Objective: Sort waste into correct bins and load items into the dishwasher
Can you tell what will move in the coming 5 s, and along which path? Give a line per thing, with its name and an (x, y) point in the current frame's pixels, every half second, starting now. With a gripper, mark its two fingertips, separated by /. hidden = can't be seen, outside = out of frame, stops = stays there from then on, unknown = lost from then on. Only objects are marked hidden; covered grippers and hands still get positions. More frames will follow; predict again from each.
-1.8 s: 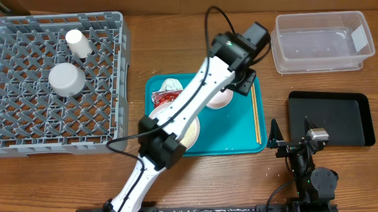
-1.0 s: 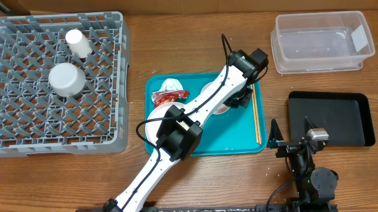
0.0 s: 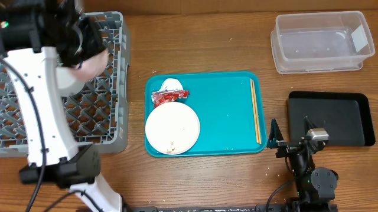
pink bowl: (89, 64) (65, 94) (61, 90) (63, 95) (64, 101) (63, 108) (63, 113) (63, 118) stops
robot's left gripper: (102, 52)/(102, 52) (71, 81)/(71, 81) (59, 85)/(59, 85) (59, 89)/(59, 89) (60, 94)/(60, 94) (54, 109)/(50, 102) (40, 124)/(35, 112) (47, 107)/(47, 107) (44, 110)/(44, 110) (43, 107)/(43, 107) (54, 112)/(54, 112)

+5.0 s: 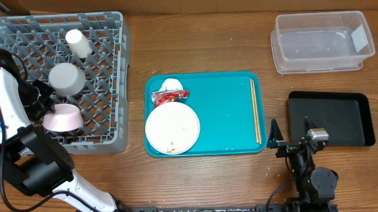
robot's left gripper: (54, 112)/(54, 112) (50, 126)/(50, 126) (42, 104)/(42, 104) (54, 118)/(54, 118) (47, 127)/(47, 127) (92, 85)/(104, 72) (160, 87)/(190, 81) (166, 92)/(186, 90) (162, 84)/(192, 80) (165, 87)/(194, 83) (127, 91)/(155, 81)

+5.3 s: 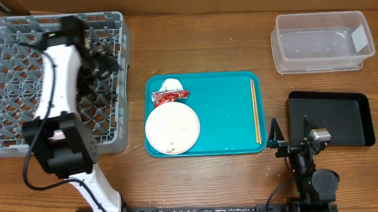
robot's left gripper: (93, 91)/(114, 72) (75, 97)/(94, 74) stops
robot's right gripper: (273, 119)/(302, 116) (278, 141)/(292, 116) (272, 63)/(295, 53) (178, 63)/(205, 55) (178, 92)/(198, 87) (179, 94)/(192, 91) (181, 93)/(189, 90) (188, 96)/(188, 96) (173, 90)/(189, 80) (168, 105)/(180, 95) (181, 104)/(183, 103)

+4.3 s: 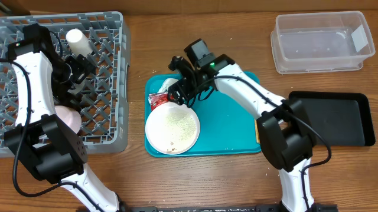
red wrapper: (165, 100) (165, 94) (164, 89) (164, 83) (258, 27) (302, 28) (294, 45) (294, 45) (294, 45) (294, 45) hidden
crumpled white napkin: (171, 87) (171, 86) (172, 86) (172, 85) (172, 85) (172, 85) (172, 85) (172, 85) (174, 87) (178, 89) (237, 20)
robot's right gripper: (169, 99)/(184, 89) (176, 104)/(180, 101) (180, 98)/(182, 97) (180, 92)/(180, 92) (266, 23)/(266, 23) (300, 11)/(317, 32) (243, 27)/(261, 38) (176, 72)/(196, 71) (176, 84)/(191, 82) (187, 86)/(187, 86) (261, 21)/(261, 21)

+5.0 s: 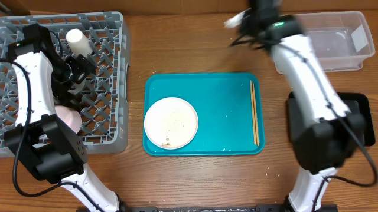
crumpled white napkin: (237, 20) (270, 29) (303, 37) (330, 44) stops
white plate: (171, 123) (171, 123) (171, 123) (171, 123) (171, 123) (171, 123) (171, 123) (171, 123) (171, 123) (171, 123) (181, 122)
white rice: (178, 123) (178, 123) (178, 123) (178, 123) (178, 123) (178, 123) (178, 123) (178, 123) (178, 123) (178, 123) (188, 122)
robot's left gripper: (76, 96)/(94, 73) (76, 96)/(94, 73) (76, 96)/(94, 73) (76, 96)/(94, 73) (76, 96)/(94, 73) (77, 86)/(93, 62) (84, 87)/(98, 62) stops
robot's right gripper: (261, 21)/(261, 21) (302, 25)/(328, 41) (223, 47)/(247, 56) (170, 80)/(197, 78) (220, 51)/(245, 60) (242, 43)/(265, 56) (242, 41)/(265, 53) (236, 35)/(258, 48) (187, 103)/(213, 102) (195, 119)/(203, 119) (205, 122)/(208, 122)

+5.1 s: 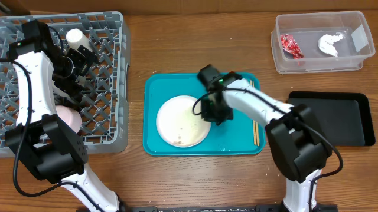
white plate: (184, 121) (195, 119) (206, 116) (210, 115) (210, 115) (215, 113) (238, 103) (272, 90) (307, 77) (330, 90) (333, 94)
white rice: (190, 122) (201, 119) (211, 116) (215, 115) (215, 115) (219, 113) (241, 105) (273, 93) (305, 82) (330, 99) (331, 114)
robot's right gripper: (211, 120)/(214, 120) (232, 98)/(243, 100) (171, 116)/(194, 108) (179, 127)/(192, 119) (184, 124)/(189, 121) (189, 122)/(189, 122) (206, 117)/(206, 116) (225, 92)/(225, 92) (285, 61)/(285, 61) (321, 66)/(321, 66) (330, 66)/(330, 66)

